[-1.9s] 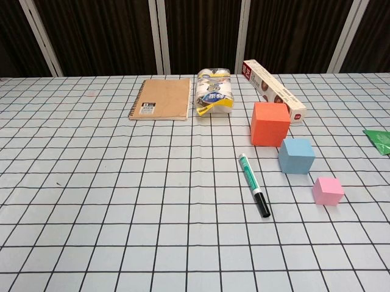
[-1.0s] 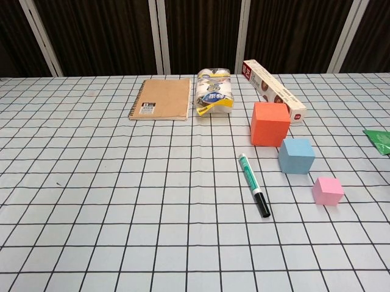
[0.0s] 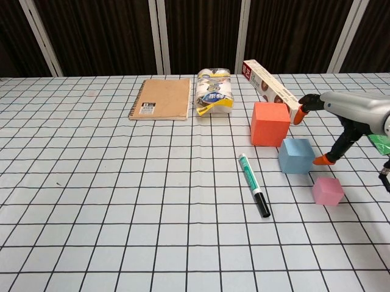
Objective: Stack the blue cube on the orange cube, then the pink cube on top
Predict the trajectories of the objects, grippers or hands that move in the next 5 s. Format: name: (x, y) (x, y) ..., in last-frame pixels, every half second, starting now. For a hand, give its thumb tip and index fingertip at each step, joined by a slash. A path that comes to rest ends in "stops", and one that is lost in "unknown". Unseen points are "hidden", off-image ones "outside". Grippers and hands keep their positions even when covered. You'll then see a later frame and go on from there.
blue cube: (296, 156) (296, 156) (297, 155) (303, 146) (309, 113) (281, 102) (265, 97) (267, 96) (277, 96) stops
robot hand with orange fingertips: (314, 162)/(296, 123) (310, 165)/(296, 133) (304, 165)/(292, 138) (306, 150)/(298, 128) (312, 117)/(303, 95) (282, 105)/(275, 86) (265, 99)/(257, 83) (267, 98)/(260, 82) (277, 98)/(270, 82) stops

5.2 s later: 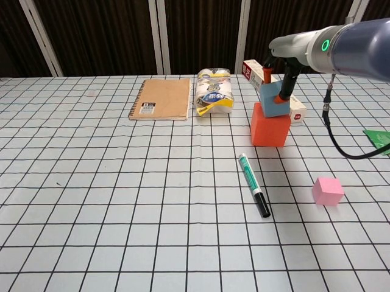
robot hand with orange fingertips: (275, 100)/(268, 85) (271, 99)/(265, 83) (271, 101)/(264, 85) (270, 102)/(263, 84) (272, 101)/(259, 75) (275, 106)/(256, 66) (300, 107)/(276, 61) (345, 129)/(316, 78) (372, 194)/(341, 147) (349, 206)/(327, 169) (338, 205)/(322, 175)

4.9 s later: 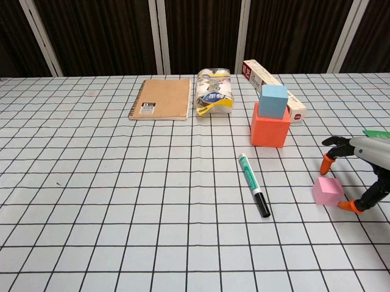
pink cube: (328, 191) (328, 191) (327, 191) (329, 186) (337, 138) (321, 88) (291, 67) (280, 76) (275, 80) stops
robot hand with orange fingertips: (339, 205)/(322, 174) (335, 206)/(323, 179) (329, 199)/(321, 178) (329, 191)/(321, 173) (336, 142)/(329, 126) (319, 90)/(313, 76) (288, 67)/(284, 56) (277, 76)/(274, 65) (270, 80)/(269, 69) stops

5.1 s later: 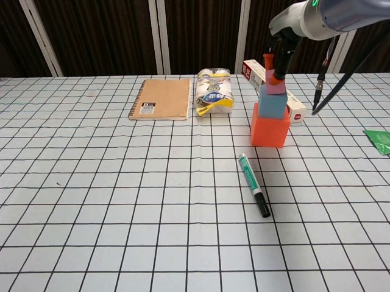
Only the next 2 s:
robot hand with orange fingertips: (271, 82)/(269, 71) (275, 85)/(264, 66) (290, 89)/(272, 49) (330, 92)/(300, 43) outside

